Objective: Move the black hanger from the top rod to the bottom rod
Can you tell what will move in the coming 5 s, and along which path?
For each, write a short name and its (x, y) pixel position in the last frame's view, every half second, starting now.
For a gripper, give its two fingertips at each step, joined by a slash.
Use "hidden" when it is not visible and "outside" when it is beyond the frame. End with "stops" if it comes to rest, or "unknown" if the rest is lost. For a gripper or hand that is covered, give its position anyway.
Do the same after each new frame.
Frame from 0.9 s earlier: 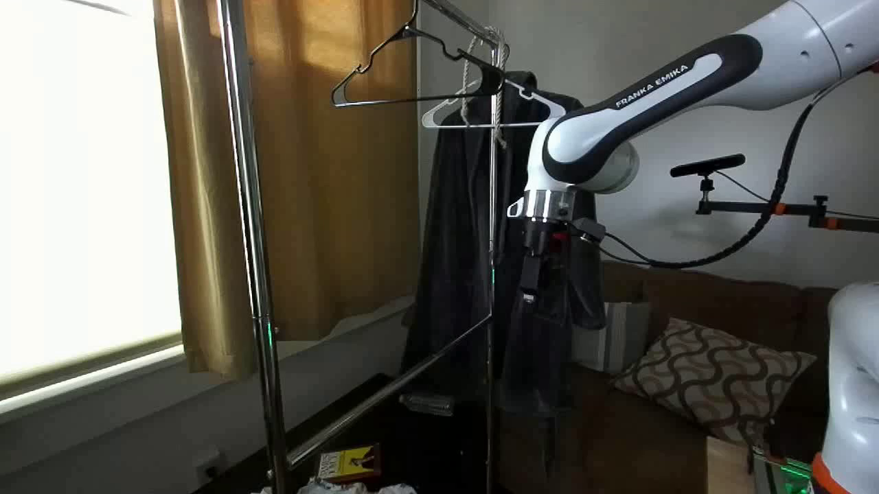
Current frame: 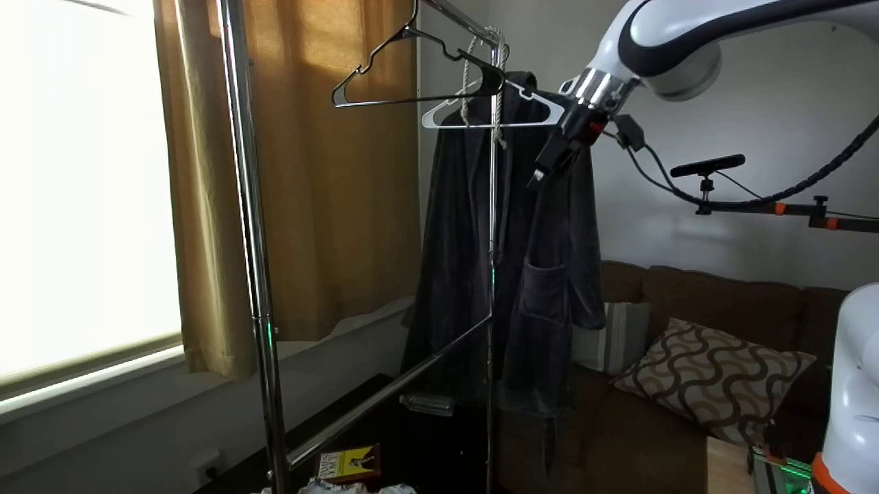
black hanger: (416, 66) (416, 66) (416, 66) (416, 65) (415, 65) (419, 48) (415, 29) (404, 13) (408, 112) (430, 211) (457, 301)
gripper: (547, 187)/(534, 186) (545, 99)/(530, 86) (511, 70)/(500, 49) (484, 87)/(471, 79) (484, 93)/(480, 92) (487, 75)/(486, 75) (491, 49)/(490, 48) (506, 42)/(506, 42) (514, 128)/(515, 128) (503, 207)/(504, 208) (539, 248)/(541, 249)

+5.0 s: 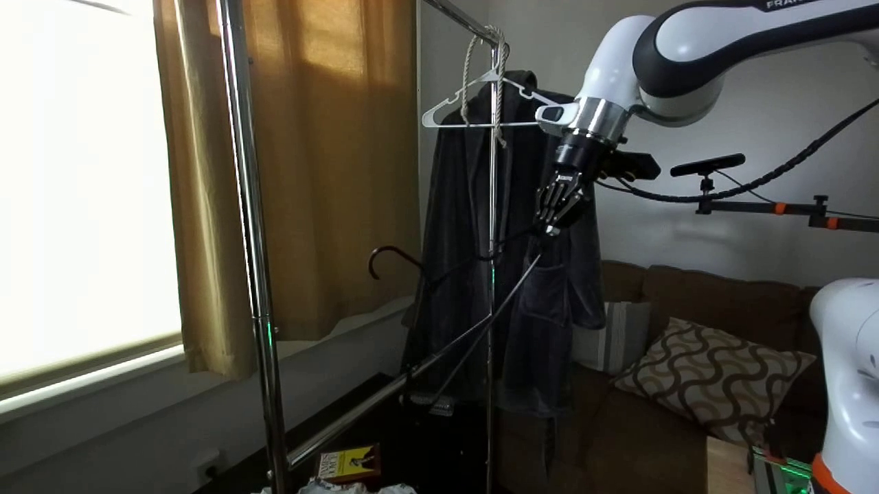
black hanger: (457, 301) (468, 331) (476, 361) (453, 391) (438, 390) (412, 397) (388, 435) (373, 456) (364, 463) (356, 470) (309, 461)
gripper: (539, 248)/(541, 249) (546, 264)/(547, 264) (545, 285)/(545, 285) (531, 330)/(531, 331) (510, 324)/(509, 324) (479, 344)/(478, 345) (456, 384)/(455, 385) (443, 408)/(441, 410) (433, 411)/(431, 413) (421, 421)/(419, 423) (420, 425)/(414, 433)

